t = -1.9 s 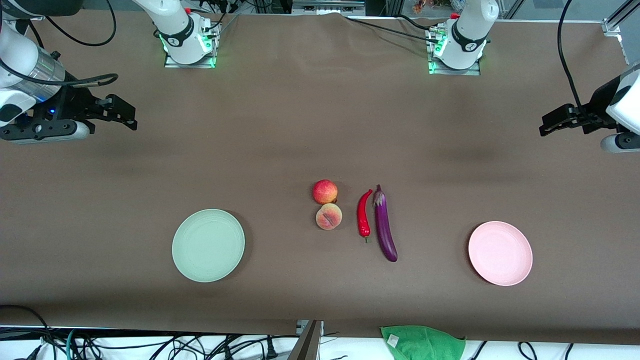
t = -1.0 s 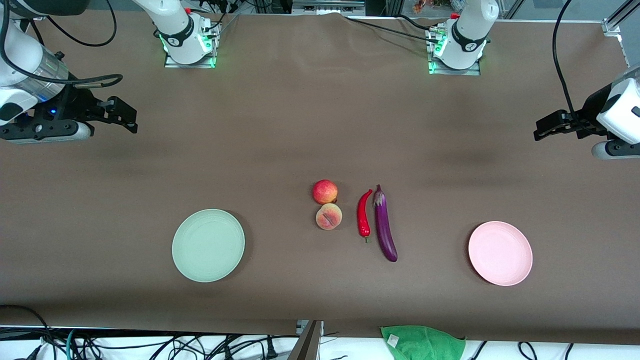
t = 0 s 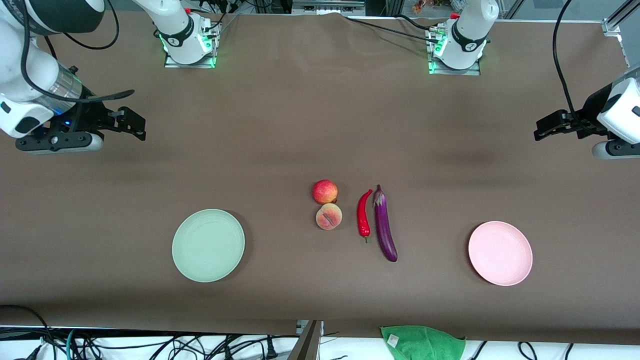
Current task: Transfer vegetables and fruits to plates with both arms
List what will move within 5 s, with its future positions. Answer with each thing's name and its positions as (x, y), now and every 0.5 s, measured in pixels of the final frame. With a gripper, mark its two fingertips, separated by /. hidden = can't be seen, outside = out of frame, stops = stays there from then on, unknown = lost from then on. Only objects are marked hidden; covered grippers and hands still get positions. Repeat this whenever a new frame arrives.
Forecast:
robot's left gripper: (536, 137)/(575, 135) (536, 137)/(575, 135) (535, 137)/(575, 135) (535, 137)/(575, 135) (535, 137)/(574, 135) (532, 137)/(570, 135) (523, 144)/(560, 142) (493, 160)/(528, 159) (467, 188)/(499, 185) (426, 211)/(455, 207) (396, 225)/(423, 220)
robot's right gripper: (104, 140)/(142, 138) (106, 141)/(144, 139) (108, 140)/(145, 138) (108, 129)/(145, 127) (107, 120)/(145, 118) (170, 136)/(205, 135) (274, 163)/(303, 165) (301, 178)/(328, 180) (306, 184)/(333, 186) stops

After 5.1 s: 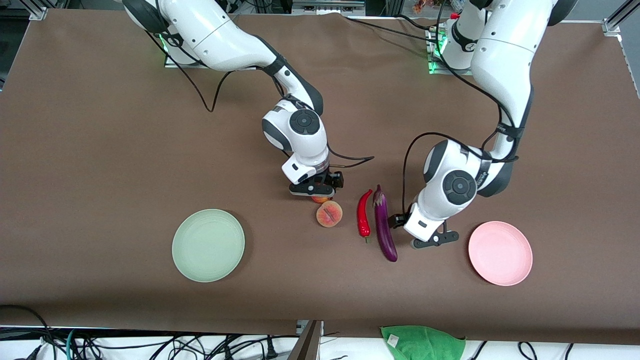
red pomegranate: (321, 192) (310, 199) (283, 210) (225, 230) stops
yellow-pink peach: (329, 214) (328, 215) (319, 211) (309, 208) (317, 210) (324, 212) (325, 213) (324, 213) (316, 219) (265, 233) (206, 244)
purple eggplant: (384, 224) (384, 224) (384, 224) (387, 227) (428, 241) (479, 246) (502, 245) (498, 244) stops
robot's left gripper: (394, 226)/(420, 220) (375, 225)/(401, 219) (374, 227)/(395, 223) (379, 229)/(390, 227) (416, 241)/(426, 240) (482, 244)/(493, 247) (494, 243)/(505, 246) (492, 243)/(504, 248) (470, 242)/(498, 250) (423, 237)/(450, 239) (372, 224)/(398, 223)
robot's right gripper: (308, 189)/(333, 191) (305, 194)/(329, 196) (275, 205)/(300, 206) (208, 231)/(235, 226) (203, 235)/(233, 230) (237, 221)/(266, 221) (303, 206)/(330, 210) (312, 205)/(338, 209) (306, 214)/(327, 217) (253, 227)/(276, 228) (184, 243)/(208, 239)

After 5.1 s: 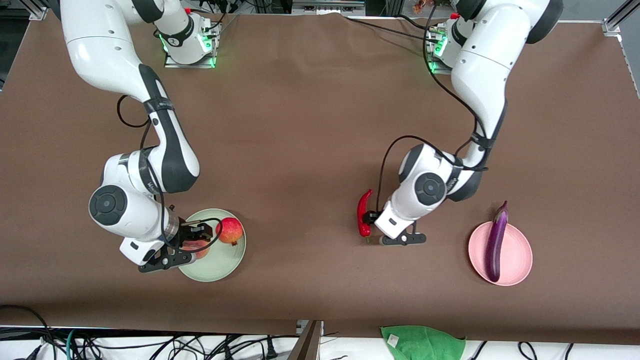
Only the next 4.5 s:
red chili pepper: (364, 214) (364, 214) (376, 223) (450, 241) (497, 250) (505, 252) (508, 253) (511, 255) stops
robot's left gripper: (368, 223)/(394, 221) (348, 216)/(368, 215) (366, 226)/(374, 225) (444, 243)/(453, 244) (491, 249)/(500, 252) (501, 251)/(510, 254) (499, 252)/(515, 257) (487, 236)/(516, 243) (511, 186)/(547, 190) (546, 144)/(588, 147)
robot's right gripper: (182, 244)/(207, 239) (178, 245)/(207, 238) (185, 241)/(215, 235) (196, 219)/(228, 216) (144, 168)/(181, 165) (88, 135)/(126, 133) (91, 127)/(128, 124) (90, 125)/(128, 121) (105, 114)/(143, 110) (101, 111)/(140, 108)

